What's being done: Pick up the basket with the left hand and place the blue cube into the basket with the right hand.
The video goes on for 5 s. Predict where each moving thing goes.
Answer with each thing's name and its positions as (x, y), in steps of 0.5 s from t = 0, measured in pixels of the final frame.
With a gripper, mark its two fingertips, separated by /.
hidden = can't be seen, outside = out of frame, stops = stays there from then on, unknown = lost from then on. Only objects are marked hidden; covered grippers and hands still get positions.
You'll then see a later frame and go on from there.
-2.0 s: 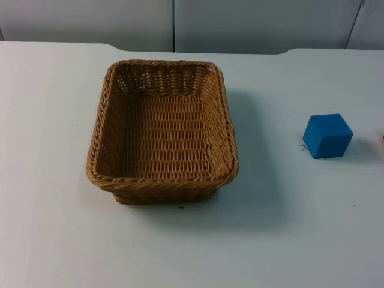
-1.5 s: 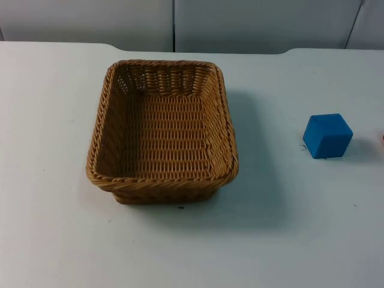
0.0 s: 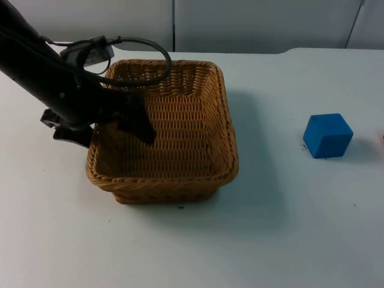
brown wicker basket: (163, 131) (169, 134) (163, 131) (153, 121) (151, 125) (148, 130) (150, 125) (151, 123) stops
blue cube: (328, 136) (328, 136) (328, 136) (328, 136) (328, 136) (328, 136) (328, 136) (328, 136) (329, 136) (331, 133) (334, 122)
robot's left gripper: (108, 147)/(148, 142) (124, 145)/(130, 144) (120, 131)/(125, 129) (95, 138)/(102, 136) (93, 139)/(100, 136) (95, 137)/(101, 135) (96, 134)/(102, 132) stops
robot's right gripper: outside outside outside outside outside outside (341, 100)/outside (315, 127)/(365, 129) (307, 136)/(355, 140) (315, 134)/(341, 137) (320, 119)/(347, 122)

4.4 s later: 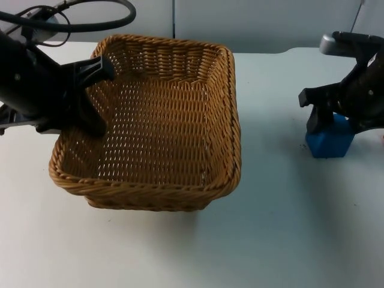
brown wicker basket: (151, 122) (151, 122) (151, 122) (152, 120) (152, 120) (152, 120) (152, 121) (152, 121) (150, 117) (151, 111) (160, 120)
blue cube: (330, 136) (333, 125) (324, 36) (237, 10) (175, 54) (170, 86) (166, 105) (161, 104) (157, 99) (156, 93) (162, 103)
robot's left gripper: (96, 133)/(103, 130) (96, 133)/(103, 130) (97, 133)/(103, 130) (98, 132)/(104, 129) (98, 132)/(104, 129) (98, 132)/(105, 129) (98, 132)/(105, 129) (98, 132)/(105, 129) (97, 130)/(103, 127) (96, 120)/(103, 117) (110, 128)/(115, 125)
robot's right gripper: (312, 135)/(346, 138) (316, 130)/(342, 133) (318, 12)/(349, 13) outside (152, 47)/(183, 40) (147, 91)/(175, 82) (148, 101)/(175, 91) (143, 109)/(187, 90) (154, 30)/(207, 13) (192, 7)/outside (265, 79)/(320, 53)

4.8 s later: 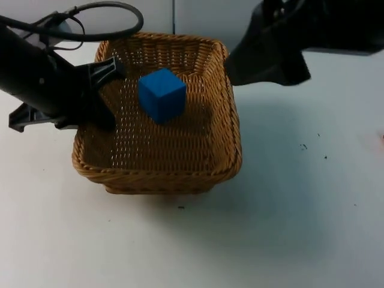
brown wicker basket: (160, 113) (160, 132) stops
blue cube: (162, 95) (163, 115) stops
robot's left gripper: (107, 127)/(113, 124) (111, 142)/(116, 139) (109, 142)/(115, 140) (98, 142)/(128, 129) (70, 54)/(107, 41) outside outside outside outside outside outside
robot's right gripper: (238, 72)/(292, 48) (323, 1)/outside outside outside outside outside outside outside outside outside outside

